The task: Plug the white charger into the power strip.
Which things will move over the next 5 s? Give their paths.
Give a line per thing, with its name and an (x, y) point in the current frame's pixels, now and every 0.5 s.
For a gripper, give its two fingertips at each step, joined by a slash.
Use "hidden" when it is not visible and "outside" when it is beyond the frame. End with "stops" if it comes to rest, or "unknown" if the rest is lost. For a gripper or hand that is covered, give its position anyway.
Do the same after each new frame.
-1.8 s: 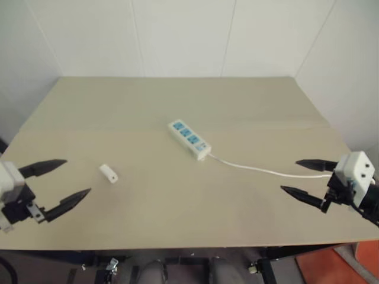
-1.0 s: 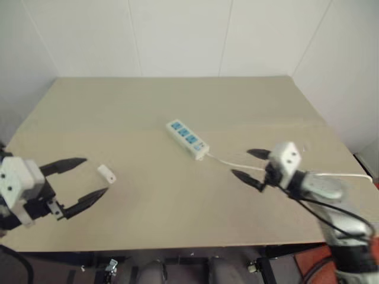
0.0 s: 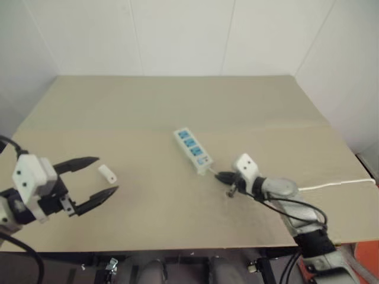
white power strip with blue sockets: (193, 151) (192, 161) (191, 166) (191, 166) (188, 172) (182, 182) (177, 193) (171, 194) (165, 194) stops
white charger: (108, 173) (108, 173) (108, 173) (108, 173) (107, 174) (105, 175) (103, 176) (100, 176) (95, 177) stops
left gripper: (100, 158)/(119, 186) (102, 157)/(121, 185) (104, 156)/(123, 184) (103, 157)/(121, 184) (102, 156)/(120, 184) (102, 154)/(120, 182) (101, 152)/(119, 181) (93, 139)/(107, 170) (76, 120)/(87, 152) (93, 138)/(81, 165) (107, 163)/(81, 181)
right gripper: (217, 173)/(214, 176) (230, 168)/(217, 180) (220, 161)/(203, 175) (210, 163)/(191, 175) (206, 170)/(190, 184) (201, 176)/(189, 194) (196, 183)/(189, 205) (190, 184)/(185, 207) (184, 183)/(181, 206) stops

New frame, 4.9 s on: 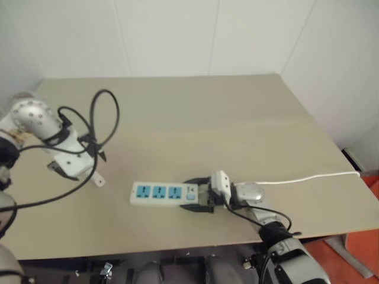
white charger: (95, 177) hidden hidden hidden hidden (138, 140) (158, 142) (173, 166) (174, 172) (176, 178) (174, 186)
left gripper: (107, 162)/(79, 180) (110, 167)/(86, 185) (113, 170)/(92, 188) (111, 171)/(94, 187) (112, 167)/(105, 174) (148, 134)/(145, 145) (167, 130)/(168, 141) (182, 154)/(182, 164) (184, 161)/(184, 171) (186, 169)/(186, 179) (183, 178)/(183, 189)

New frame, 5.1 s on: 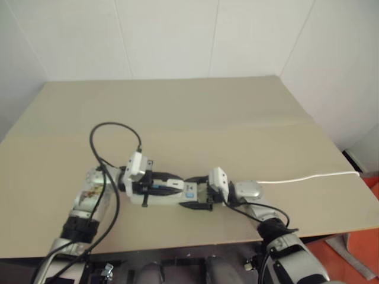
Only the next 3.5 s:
white power strip with blue sockets: (164, 192) (164, 192) (164, 192) (164, 192) (164, 192) (167, 192) (171, 192) (174, 191)
white charger: (175, 188) (176, 188) (176, 189) (174, 190) (174, 190) (177, 189) (181, 189) (184, 188)
left gripper: (184, 180)/(184, 191) (184, 180)/(184, 191) (184, 180)/(184, 192) (182, 182)/(182, 193) (182, 183)/(182, 193) (173, 176)/(175, 190) (158, 164)/(163, 184) (139, 156)/(146, 181)
right gripper: (183, 180)/(178, 204) (184, 180)/(179, 204) (184, 180)/(179, 204) (184, 181)/(179, 204) (184, 181)/(179, 204) (191, 181)/(187, 204) (204, 180)/(199, 204) (224, 179)/(219, 204)

